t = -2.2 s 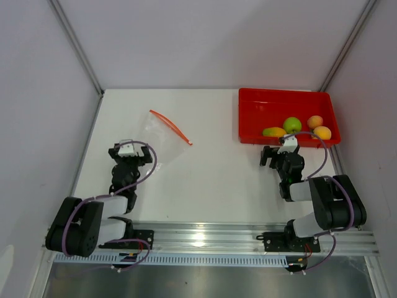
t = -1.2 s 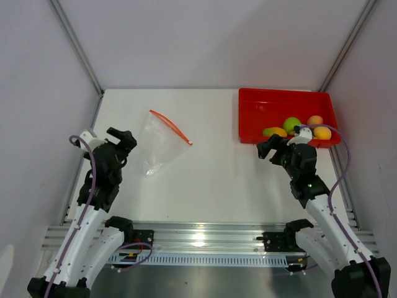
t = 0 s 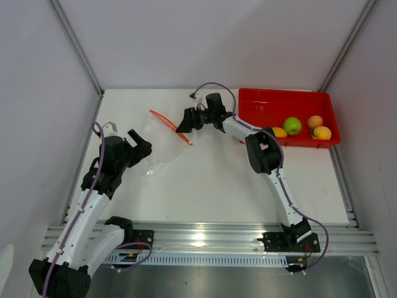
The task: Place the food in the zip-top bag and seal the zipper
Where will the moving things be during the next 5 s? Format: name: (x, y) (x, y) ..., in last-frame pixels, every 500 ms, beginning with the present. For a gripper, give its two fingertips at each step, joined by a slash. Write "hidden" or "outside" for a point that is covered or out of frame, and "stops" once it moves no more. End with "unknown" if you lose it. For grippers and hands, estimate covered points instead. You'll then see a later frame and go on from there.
clear zip-top bag with orange zipper: (163, 142) (156, 147) (151, 148) (150, 151) (150, 156) (150, 157) (151, 159) (150, 165) (155, 164) (159, 166) (162, 167)
robot's left gripper: (132, 155)/(149, 144) (133, 153)/(150, 143) (134, 155)/(152, 144) (139, 145)/(156, 133) (144, 147)/(161, 135) (147, 149)/(163, 137) (155, 148)/(165, 142) (163, 145)/(163, 145) (162, 151)/(162, 151) (160, 152)/(160, 152) (163, 158)/(164, 158)
robot's right gripper: (176, 132)/(184, 128) (169, 141)/(173, 139) (172, 148)/(172, 148) (161, 147)/(161, 147) (168, 153)/(168, 153) (167, 156)/(167, 156) (168, 156)/(168, 156) (168, 157)/(170, 155) (174, 159)/(191, 145) (172, 160)/(187, 153) (177, 158)/(177, 158)

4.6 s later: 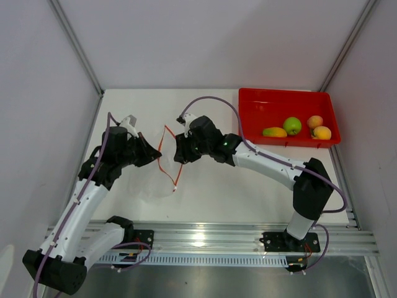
clear zip-top bag with orange zipper: (159, 166) (163, 167) (163, 167) (173, 165) (180, 165) (178, 165) (180, 159) (181, 159) (180, 161) stops
robot's left gripper: (160, 154)/(160, 154) (162, 159)/(166, 158) (161, 158)/(163, 158) (163, 157)/(163, 157) (169, 159)/(169, 159) (173, 155)/(173, 155) (176, 150)/(176, 150) (177, 150)/(177, 150) stops
robot's right gripper: (175, 159)/(181, 156) (177, 157)/(177, 157) (173, 157)/(173, 157) (194, 148)/(194, 148) (203, 148)/(204, 148) (193, 151)/(215, 141) (223, 120)/(247, 119) (272, 94)/(291, 108) (283, 94)/(294, 111) (278, 114)/(283, 130) (275, 117)/(279, 133)

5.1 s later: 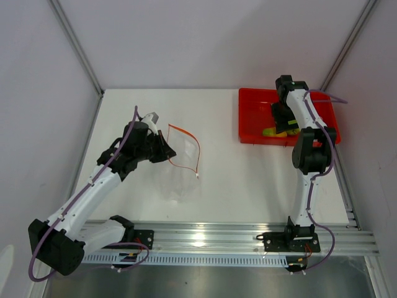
yellow-green mango: (274, 132) (274, 133) (273, 134) (272, 132) (260, 111) (238, 113) (207, 128) (184, 147) (171, 167) (163, 176) (164, 176)
robot's right gripper: (275, 118)/(279, 134) (274, 124)/(278, 139) (273, 129)/(276, 142) (271, 129)/(274, 141) (261, 104)/(265, 117) (233, 104)/(247, 111) (198, 129)/(212, 125) (180, 147)/(193, 141) (175, 147)/(195, 137) (193, 126)/(216, 121) (258, 92)/(275, 108)

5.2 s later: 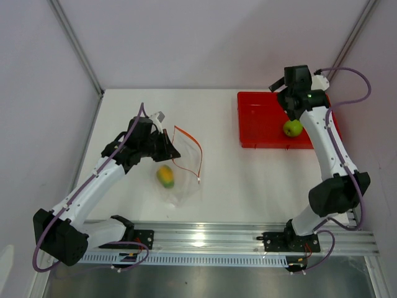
green apple: (293, 128) (293, 128) (293, 128) (293, 128) (292, 126) (290, 121) (266, 93) (213, 115) (194, 142) (190, 146) (179, 169)
robot's right gripper: (275, 91)/(288, 110) (288, 100)/(299, 117) (296, 114)/(304, 130) (290, 121)/(298, 136) (288, 126)/(295, 139) (285, 119)/(295, 132) (260, 87)/(276, 98) (205, 115)/(221, 113) (185, 151)/(198, 141) (181, 156)/(194, 145) (179, 157)/(194, 144)

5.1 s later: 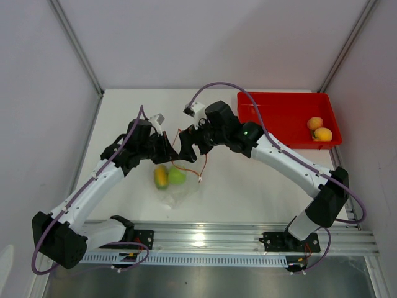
robot's right gripper: (180, 157)/(194, 144) (181, 155)/(197, 142) (191, 138)/(211, 128) (216, 108)/(239, 108) (282, 91)/(300, 104) (303, 94)/(315, 111) (318, 108)/(324, 126) (322, 122)/(326, 138) (323, 121)/(327, 137) (324, 123)/(327, 139) (323, 126)/(327, 141)

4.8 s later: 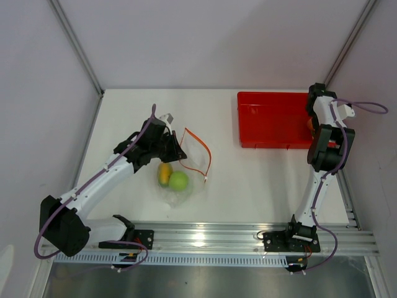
clear zip-top bag with orange zipper: (183, 168) (184, 169) (184, 169) (184, 170) (185, 171) (184, 171) (182, 171) (186, 170) (187, 169) (188, 171) (193, 174)
yellow-green mango: (164, 174) (164, 174) (164, 174) (165, 175) (165, 175) (164, 176) (164, 176) (172, 174) (175, 174) (173, 174) (177, 174)
green apple: (179, 181) (179, 181) (179, 181) (179, 182) (178, 182) (177, 182) (177, 183) (183, 182) (186, 182) (184, 183) (188, 184)
yellow-orange peach with leaf: hidden hidden hidden hidden (316, 123) (296, 106) (249, 115) (207, 148) (193, 166) (198, 168) (203, 174)
robot's right gripper: (323, 125)/(326, 141) (323, 126)/(327, 141) (323, 127)/(326, 140) (322, 126)/(325, 139) (320, 115)/(325, 128) (295, 98)/(306, 111) (246, 110)/(261, 115) (194, 161)/(205, 153) (191, 169)/(202, 160) (192, 166)/(205, 157) (188, 161)/(205, 150)

